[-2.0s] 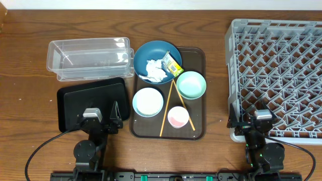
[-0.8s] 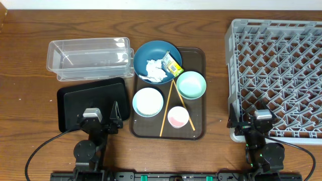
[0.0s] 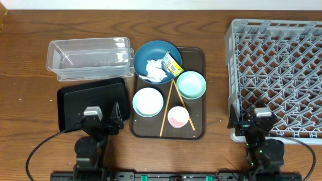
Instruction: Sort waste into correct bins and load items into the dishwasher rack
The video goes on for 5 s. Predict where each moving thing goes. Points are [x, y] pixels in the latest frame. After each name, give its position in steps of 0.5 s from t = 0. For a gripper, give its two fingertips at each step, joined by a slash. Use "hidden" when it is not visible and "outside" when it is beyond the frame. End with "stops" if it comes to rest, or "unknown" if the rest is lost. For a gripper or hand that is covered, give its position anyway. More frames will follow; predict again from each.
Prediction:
crumpled white napkin: [154, 71] [154, 71] [154, 71] [154, 71] [154, 71] [154, 73] [152, 68] [149, 58] hidden hidden [101, 63]
robot's left gripper: [95, 105]/[116, 104] [97, 104]/[119, 100] [104, 103]/[125, 99] [117, 68]/[137, 65] [141, 66]/[160, 67] [144, 71]/[159, 72] [154, 72]/[155, 72] [135, 45]/[135, 45] [103, 40]/[117, 37] [141, 53]/[157, 51] [159, 66]/[173, 62]
robot's right gripper: [233, 105]/[261, 103] [232, 101]/[260, 99] [229, 97]/[256, 95] stops

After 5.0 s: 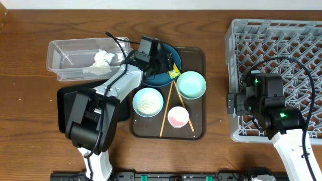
yellow snack wrapper: [171, 66] [167, 67] [165, 68] hidden [102, 61] hidden [99, 60] stops
robot's left gripper: [159, 66]/[173, 62] [164, 68]/[171, 65] [165, 70]/[165, 70] [121, 46]/[122, 46] [98, 49]/[110, 45] [113, 78]/[130, 74] [138, 94]/[156, 94] [153, 91]/[168, 91] [158, 102]/[168, 102] [162, 104]/[163, 104] [159, 105]/[160, 105]

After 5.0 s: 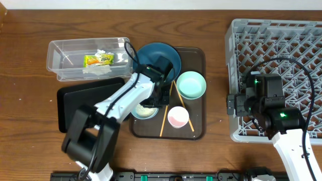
light blue bowl: [144, 105] [130, 100] [116, 95] [101, 90] [100, 91] [99, 91] [99, 89] [99, 88] [102, 87] [123, 94] [136, 99]
white rice: [145, 108] [129, 108] [113, 109] [97, 109] stops
robot's left gripper: [159, 105]/[160, 105] [142, 90]/[142, 90] [116, 83]/[116, 82] [98, 84]/[98, 84] [94, 82]/[94, 81] [93, 81]/[93, 81] [93, 81]/[93, 81] [93, 81]/[93, 80] [98, 80]/[98, 80] [130, 90]/[130, 90] [153, 102]/[153, 102]

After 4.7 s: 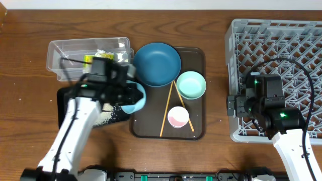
light blue bowl: [131, 97] [140, 100] [148, 102] [151, 103] hidden hidden hidden [151, 103] stops
pink cup: [178, 117] [178, 117] [178, 117] [178, 117] [177, 119] [179, 113] [182, 100] [185, 87] [186, 83] [187, 84] [239, 84]
robot's left gripper: [143, 96]/[144, 96] [155, 102]/[156, 102] [151, 103]/[160, 103] [165, 110]/[175, 113] [169, 118]/[172, 119] [166, 103]/[166, 103] [168, 78]/[168, 78] [178, 84]/[178, 84] [179, 85]/[179, 85] [175, 86]/[179, 83] [140, 102]/[151, 99]
robot's right gripper: [228, 100]/[254, 98] [228, 100]/[254, 98] [228, 100]/[254, 98] [228, 100]/[254, 98] [228, 101]/[254, 99] [236, 100]/[264, 102] [197, 92]/[211, 82] [186, 95]/[193, 78] [187, 92]/[190, 78] [188, 92]/[191, 82] [223, 81]/[236, 80]

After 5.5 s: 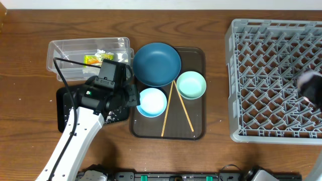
pink cup: [309, 82] [312, 106] [312, 107] [311, 108] [311, 109] [310, 109] hidden hidden [308, 109] [308, 109] hidden
mint green bowl: [191, 85] [191, 85] [191, 85] [191, 85] [191, 85] [205, 76] [249, 48] hidden hidden hidden hidden
wooden chopstick: [184, 106] [184, 106] [184, 106] [184, 106] [183, 106] [180, 107] [173, 107] stops
robot's right gripper: [307, 87]/outside [311, 103]/outside [298, 89]/[314, 105] [237, 65]/[255, 68] [201, 83]/[211, 82] [205, 88]/[205, 88] [258, 50]/[258, 50] outside outside outside outside

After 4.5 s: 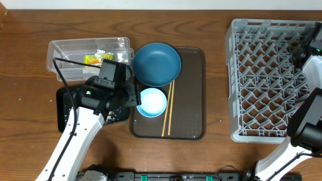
light blue bowl: [151, 103] [151, 103] [151, 103] [151, 103] [151, 103] [151, 103] [151, 103] [152, 104] [170, 87] [229, 46] hidden
wooden chopstick: [167, 109] [167, 109] [167, 109] [167, 109] [167, 109] [167, 109] [167, 109] [167, 109] [172, 109] [175, 109] [175, 109]
robot's left gripper: [124, 98]/[139, 95] [124, 98]/[139, 95] [124, 98]/[140, 95] [124, 98]/[140, 95] [124, 98]/[140, 95] [118, 103]/[135, 100] [90, 116]/[107, 106] stops
robot's right gripper: outside outside outside [310, 63]/[320, 61] [295, 69]/[307, 69] [223, 52]/[238, 49] [165, 88]/[176, 83] [166, 101]/[167, 101] [177, 94]/[177, 94] [250, 44]/[250, 44] outside

